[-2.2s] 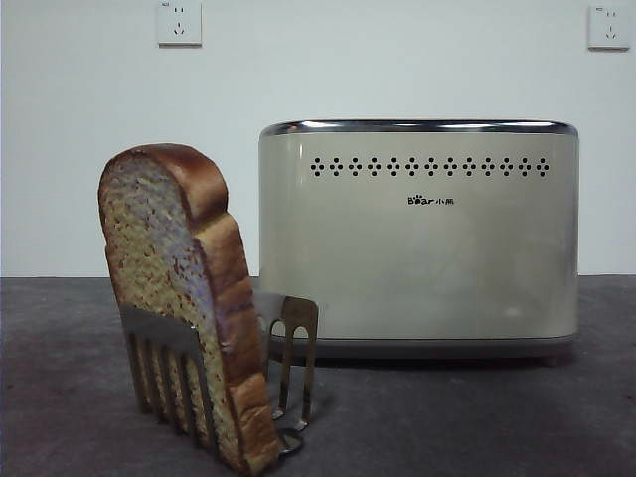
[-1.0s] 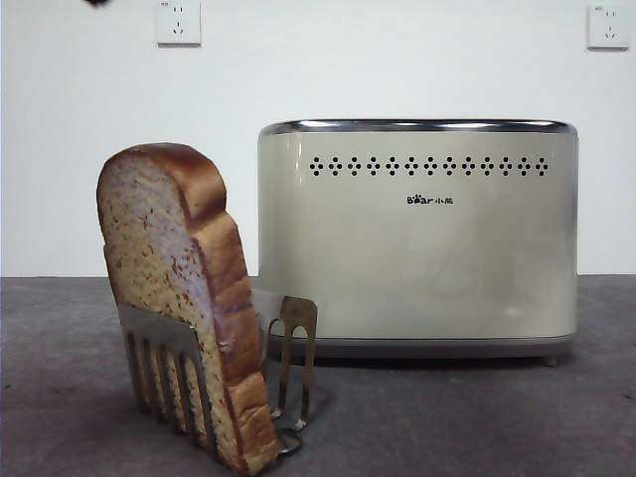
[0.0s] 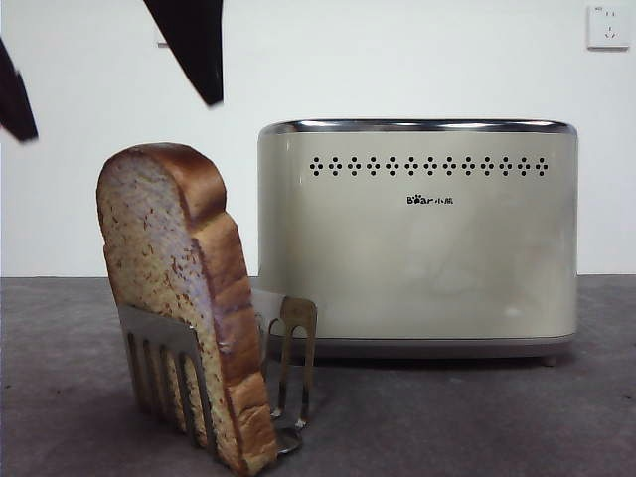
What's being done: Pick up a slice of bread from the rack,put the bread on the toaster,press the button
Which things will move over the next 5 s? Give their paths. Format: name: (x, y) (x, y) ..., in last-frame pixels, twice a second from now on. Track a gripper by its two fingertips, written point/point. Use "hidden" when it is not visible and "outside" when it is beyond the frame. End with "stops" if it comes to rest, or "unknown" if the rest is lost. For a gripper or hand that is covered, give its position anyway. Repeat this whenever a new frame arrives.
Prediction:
slice of bread: (185, 302) (185, 302) (180, 301) (182, 288) (193, 209) (205, 99) hidden hidden (416, 36) (419, 62) (406, 56)
left gripper: (29, 138)/(215, 102) (59, 214)/(192, 178) (106, 221)/(147, 201) (128, 211)/(144, 197) (137, 140)/(152, 128) (142, 42)/(157, 32) outside outside outside (391, 16)/(384, 20) (388, 21)/(381, 25)

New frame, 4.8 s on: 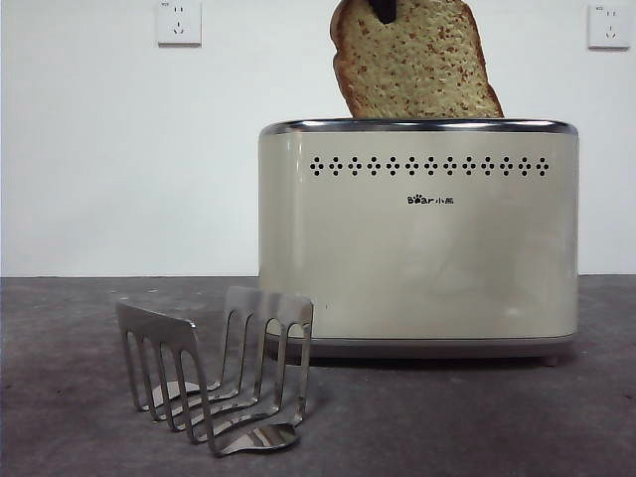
slice of bread: (417, 66) (391, 43) (386, 70) (394, 92) (408, 128) (417, 132) (417, 132) (417, 133) (417, 145) (417, 179) (415, 196)
left gripper: (388, 21)/(381, 25) outside (363, 34)/(358, 38) (375, 62)/(369, 64) (395, 98)/(380, 97) (415, 96)/(376, 90) outside outside outside outside outside
right gripper: outside outside outside outside outside outside (611, 114)/(607, 109) (559, 165)/(555, 160) (559, 201)/(555, 196) (558, 236)/(554, 231) (557, 253)/(553, 248)

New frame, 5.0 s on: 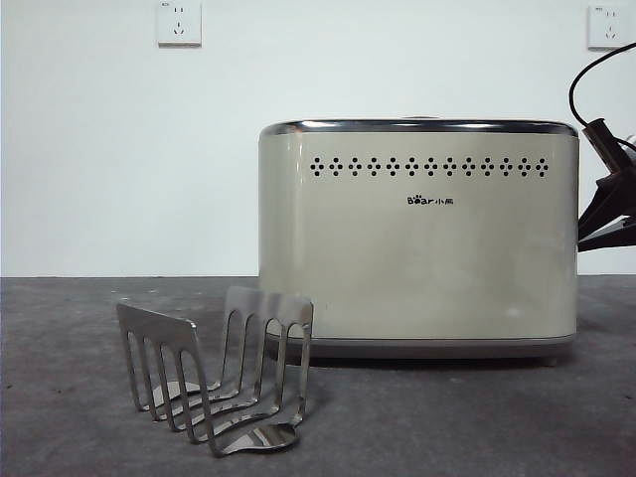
slice of bread: (415, 196) (415, 195) (414, 151) (414, 142) stops
right gripper: (556, 253)/(553, 248) (557, 252)/(553, 247) (567, 200)/(563, 195) (607, 51)/(603, 47) outside outside outside outside outside outside outside

